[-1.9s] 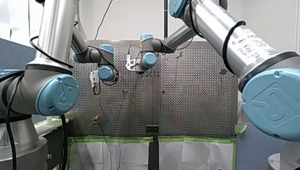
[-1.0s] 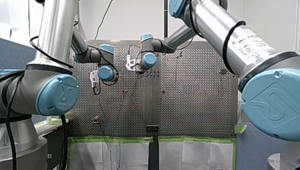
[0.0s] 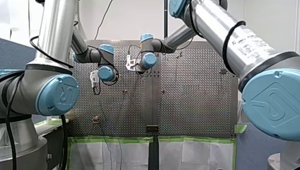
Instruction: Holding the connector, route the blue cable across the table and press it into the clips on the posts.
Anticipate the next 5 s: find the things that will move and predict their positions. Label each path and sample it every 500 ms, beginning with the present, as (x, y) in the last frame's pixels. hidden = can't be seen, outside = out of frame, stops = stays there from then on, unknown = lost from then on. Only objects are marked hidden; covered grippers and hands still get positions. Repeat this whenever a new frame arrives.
robot's left gripper: (114, 76) (114, 76) (114, 76) (114, 76) (114, 76) (114, 76) (114, 76) (114, 76) (112, 81) stops
robot's right gripper: (138, 71) (138, 71) (138, 71) (138, 71) (138, 71) (138, 71) (138, 72) (138, 87) (138, 88) (138, 88) (146, 80)

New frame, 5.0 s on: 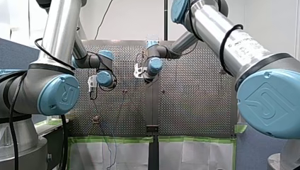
thin blue cable: (115, 122) (116, 120) (117, 117) (117, 117) (114, 120) (114, 120) (115, 119) (116, 119) (116, 114) (117, 109) (117, 108)
robot's left gripper: (112, 83) (112, 84) (113, 83) (112, 83) (111, 86) (113, 93) (114, 94) (115, 92) (114, 95) (113, 96) (113, 98)
robot's right gripper: (146, 80) (145, 68) (142, 67) (142, 70) (139, 80) (139, 83) (140, 92) (143, 92) (148, 91) stops

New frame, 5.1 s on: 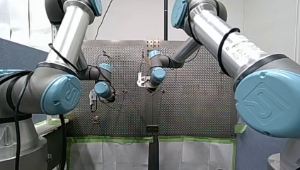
robot's left gripper: (113, 97) (119, 93) (119, 89) (119, 91) (124, 92) (130, 86) (132, 86) (134, 90) (135, 91) (134, 91) (134, 88)
robot's right gripper: (149, 90) (150, 90) (151, 90) (152, 90) (153, 90) (153, 90) (154, 90) (154, 89) (153, 88) (153, 88) (154, 85)

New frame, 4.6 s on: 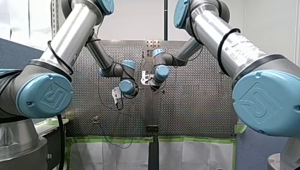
thin blue cable: (119, 109) (119, 107) (120, 106) (119, 101) (119, 95) (119, 91) (119, 90) (120, 88) (122, 87) stops
robot's left gripper: (134, 91) (133, 86) (132, 76) (132, 64) (133, 50) (136, 55) (136, 55) (135, 56) (132, 55) (131, 57) (134, 55)
robot's right gripper: (153, 88) (154, 82) (153, 68) (155, 56) (158, 43) (158, 48) (160, 50) (164, 54) (167, 54) stops

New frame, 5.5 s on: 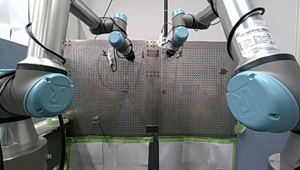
robot's left gripper: (133, 57) (135, 54) (140, 50) (148, 46) (148, 48) (152, 50) (154, 54) (155, 59) (155, 59) (152, 58) (151, 62)
robot's right gripper: (168, 54) (168, 54) (169, 54) (169, 54) (169, 54) (169, 54) (169, 54) (169, 54) (169, 54) (169, 55) (169, 63)

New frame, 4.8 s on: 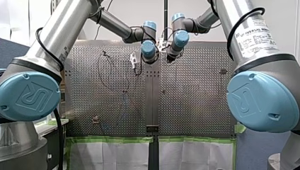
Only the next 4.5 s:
thin blue cable: (123, 86) (123, 87) (122, 88) (122, 89) (122, 90) (122, 90) (123, 90) (124, 91) (125, 91) (126, 92)
robot's left gripper: (151, 60) (152, 67) (156, 84) (154, 93) (156, 93) (159, 94) (158, 91) (154, 95) (153, 91) (154, 91)
robot's right gripper: (169, 59) (171, 69) (171, 76) (173, 84) (176, 90) (178, 89) (179, 91) (183, 91) (187, 89) (189, 89)

